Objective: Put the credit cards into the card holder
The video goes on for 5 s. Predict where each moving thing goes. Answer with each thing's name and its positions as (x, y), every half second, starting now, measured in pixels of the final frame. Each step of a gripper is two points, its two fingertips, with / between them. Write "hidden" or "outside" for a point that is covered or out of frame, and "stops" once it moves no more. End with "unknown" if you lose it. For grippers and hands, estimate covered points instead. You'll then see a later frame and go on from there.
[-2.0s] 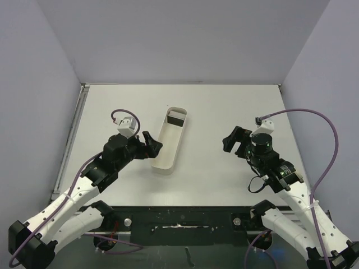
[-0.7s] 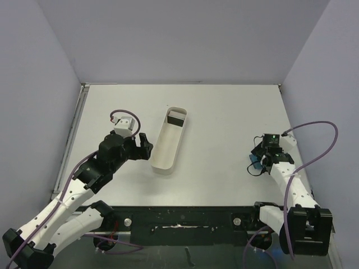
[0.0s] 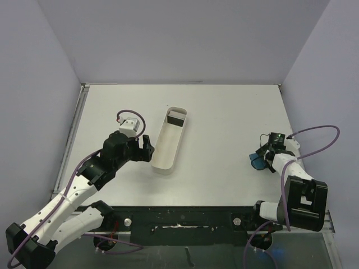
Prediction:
blue card holder: (259, 161) (252, 157) (231, 154) (210, 158) (205, 167) (206, 170) (206, 170) (205, 169) (205, 165) (198, 153) (191, 156)
robot's left gripper: (137, 145)/(153, 148) (135, 144)/(150, 147) (135, 145)/(151, 147) (139, 145)/(153, 148) (140, 145)/(153, 147) (140, 144)/(153, 147) (140, 145)/(153, 147) (142, 146)/(155, 148) (149, 148)/(160, 149) (170, 147)/(178, 147) (175, 152)/(183, 151)
robot's right gripper: (262, 156)/(269, 165) (256, 154)/(263, 161) (232, 149)/(240, 152) (208, 156)/(215, 156) (205, 167)/(215, 166) (205, 165)/(210, 165) (206, 168)/(210, 168) (209, 167)/(209, 167) (209, 164)/(209, 164) (203, 154)/(203, 154) (190, 156)/(190, 156)

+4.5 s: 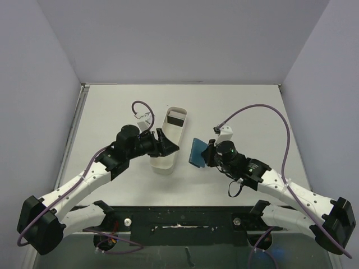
blue card holder: (198, 153) (191, 156) (183, 160) (183, 160) (183, 162) (193, 177) (197, 184) (195, 181) (200, 181) (201, 180) (205, 180)
robot's left gripper: (170, 148)/(178, 147) (175, 152)/(183, 151) (182, 153)/(182, 153) (181, 154)/(182, 153) (181, 155)/(182, 155) (185, 171)/(190, 171) (183, 167)/(193, 167) (183, 169)/(192, 170) (183, 171)/(192, 172) (188, 173)/(196, 173) (191, 175)/(198, 175)
robot's right gripper: (202, 154)/(202, 154) (190, 156)/(190, 156) (188, 159)/(188, 159) (194, 159)/(194, 159) (200, 161)/(200, 161) (208, 177)/(208, 177) (205, 175)/(205, 175) (199, 170)/(199, 170) (208, 168)/(208, 168) (213, 170)/(213, 170) (228, 180)/(228, 180)

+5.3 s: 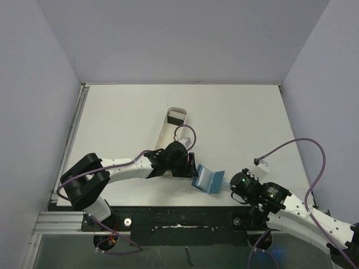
robot's left gripper: (190, 176)/(198, 176) (196, 175)/(203, 176) (202, 177)/(202, 177) (201, 174)/(201, 174) (196, 177)/(196, 177) stops
robot's right gripper: (232, 182)/(232, 182) (232, 181)/(232, 181) (231, 182)/(231, 182) (216, 168)/(224, 171) (204, 164)/(213, 168) (199, 166)/(206, 170) (199, 168)/(205, 172) (202, 173)/(208, 175) (213, 175)/(219, 178) (200, 167)/(205, 169) (196, 169)/(201, 171)

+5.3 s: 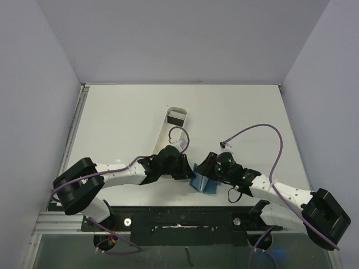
blue card holder: (204, 179) (204, 179) (204, 179) (204, 180) (204, 180) (205, 180) (205, 177) (208, 173) (208, 172) (204, 172) (203, 173)
robot's left gripper: (195, 176)/(195, 176) (195, 176)/(195, 176) (195, 176)/(195, 176) (195, 176)/(195, 176) (195, 176)/(195, 176) (195, 177)/(195, 177) (195, 175)/(195, 175) (195, 170)/(198, 170) (185, 158)/(195, 157) (151, 128)/(161, 126) (155, 109)/(164, 108)
robot's right gripper: (196, 169)/(200, 171) (197, 168)/(201, 170) (197, 170)/(200, 171) (198, 172)/(202, 174) (204, 173)/(208, 175) (213, 173)/(217, 175) (204, 167)/(210, 170) (208, 172)/(215, 175) (203, 171)/(213, 174) (199, 171)/(211, 174) (199, 173)/(210, 174)

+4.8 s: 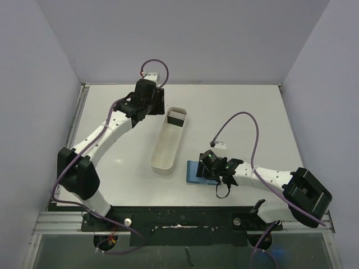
robot's left gripper: (153, 107)/(162, 108) (163, 115)/(169, 110) (170, 120)/(175, 114) (173, 121)/(177, 115) (175, 119)/(177, 114) stops

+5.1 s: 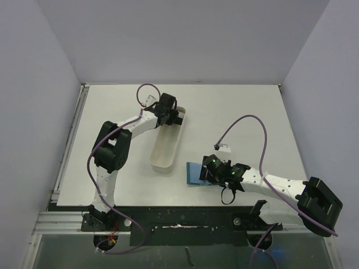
silver credit card: (174, 120) (174, 119) (174, 118) (174, 118) (174, 119) (178, 135) (185, 155) (190, 164) (193, 166) stops
robot's left gripper: (175, 118)/(176, 116) (175, 116)/(176, 114) (175, 115)/(175, 114) (174, 113)/(174, 113) (173, 118)/(173, 118) (175, 131)/(175, 131) (182, 157)/(182, 157) (187, 164)/(187, 164) (190, 167)/(190, 167) stops
robot's right gripper: (202, 174)/(213, 176) (202, 174)/(213, 176) (202, 174)/(214, 176) (202, 174)/(214, 176) (201, 172)/(213, 174) (202, 171)/(212, 174) (200, 171)/(209, 174) (198, 165)/(206, 169) (194, 164)/(200, 167) (197, 166)/(198, 167) (198, 165)/(199, 165)

